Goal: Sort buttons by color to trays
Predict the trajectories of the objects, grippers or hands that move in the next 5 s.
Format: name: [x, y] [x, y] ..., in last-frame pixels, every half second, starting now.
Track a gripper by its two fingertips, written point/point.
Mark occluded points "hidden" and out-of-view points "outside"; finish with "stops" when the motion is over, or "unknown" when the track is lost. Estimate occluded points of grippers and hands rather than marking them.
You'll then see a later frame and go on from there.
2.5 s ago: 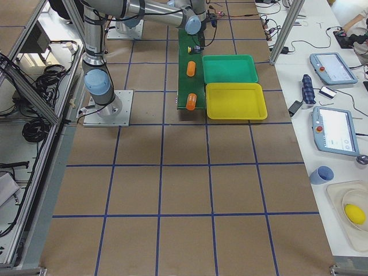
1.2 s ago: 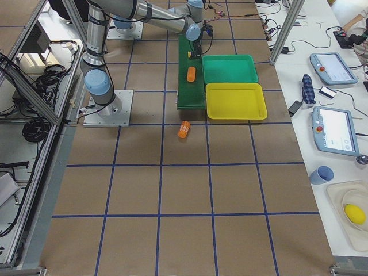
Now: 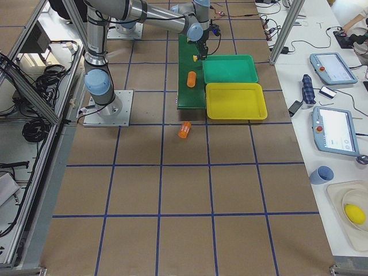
yellow push button: [200, 58] [211, 74] [221, 89] [222, 100] [223, 103] stops
yellow push button: [193, 40] hidden hidden hidden hidden hidden [193, 51] [193, 52] [193, 54] [195, 56] [199, 56]
plain orange cylinder: [191, 79] [191, 82] [191, 84] [191, 86] [192, 88] [192, 91] [192, 93] [192, 95] [192, 98] [192, 101] [192, 105]
robot's left gripper: [193, 1]/[194, 7] [194, 8]/[195, 13] [195, 15]/[196, 20] [194, 18]/[195, 21] [194, 12]/[195, 14] [193, 11]/[193, 13] [189, 19]/[189, 21] [191, 20]/[191, 23] [193, 10]/[192, 16] outside outside
robot's right gripper: [204, 58]/[206, 62] [218, 72]/[222, 75] [221, 85]/[225, 89] [218, 82]/[226, 91] [211, 63]/[217, 72] [202, 47]/[205, 56] [194, 43]/[196, 51] [192, 47]/[193, 55] [196, 48]/[197, 56] [198, 52]/[198, 56] [200, 51]/[200, 54]

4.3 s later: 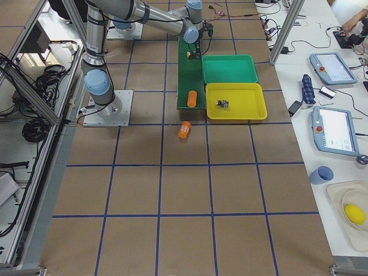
yellow push button: [193, 55] [197, 56] [201, 57] [208, 68] [217, 81] [223, 91] [224, 93] stops
green push button: hidden hidden [191, 43] hidden hidden hidden hidden [191, 51] [192, 53] [192, 55] [193, 56]
orange cylinder with white print: [184, 129] [184, 129] [184, 129] [180, 130] [176, 131] stops
plain orange cylinder: [192, 99] [192, 103] [193, 107] [189, 110] [183, 113] [180, 115] stops
robot's left gripper: outside/[193, 6] outside outside outside outside outside stops
robot's right gripper: [198, 50]/[198, 56] [198, 52]/[198, 56] [205, 53]/[205, 56] [215, 66]/[217, 69] [222, 80]/[225, 83] [226, 83]/[231, 89] [220, 71]/[226, 81] [203, 55]/[206, 65] [191, 50]/[192, 59] [191, 50]/[192, 59] [194, 52]/[195, 61]

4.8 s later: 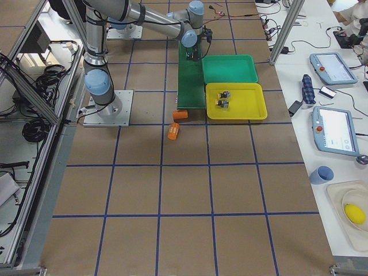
green push button: [192, 56] [195, 55] [199, 55] [202, 55] [210, 57] [217, 60] [217, 63] [216, 67] stops
green push button: hidden hidden hidden [191, 45] [191, 46] [191, 48] [191, 50] [191, 52] [191, 53] [192, 55] [192, 57]
robot's right gripper: [194, 52]/[195, 61] [194, 55]/[195, 60] [196, 56]/[197, 60] [207, 52]/[208, 56] [217, 55]/[219, 59] [218, 56]/[220, 62] [209, 49]/[212, 58] [195, 45]/[196, 55] [192, 50]/[193, 60] stops

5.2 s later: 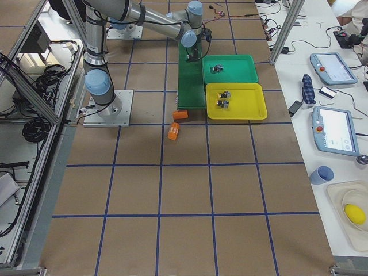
green push button: [192, 58] [193, 58] [194, 59] [202, 56] [213, 52] [221, 51] [226, 57] [229, 62] [229, 65] stops
robot's right gripper: [193, 51]/[195, 61] [194, 56]/[196, 63] [196, 58]/[197, 61] [204, 50]/[205, 54] [216, 45]/[217, 49] [226, 49]/[227, 54] [230, 55]/[231, 59] [231, 57]/[233, 63] [232, 50]/[235, 60] [231, 40]/[234, 50] [221, 33]/[225, 43]

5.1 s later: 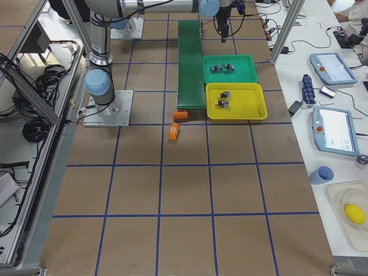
robot's right gripper: [219, 30]/[222, 41] [205, 19]/[209, 30] [198, 18]/[201, 28] [187, 22]/[189, 33] [188, 22]/[191, 33] [189, 21]/[192, 32] [191, 22]/[194, 32] [192, 23]/[196, 33] [193, 22]/[197, 33] stops

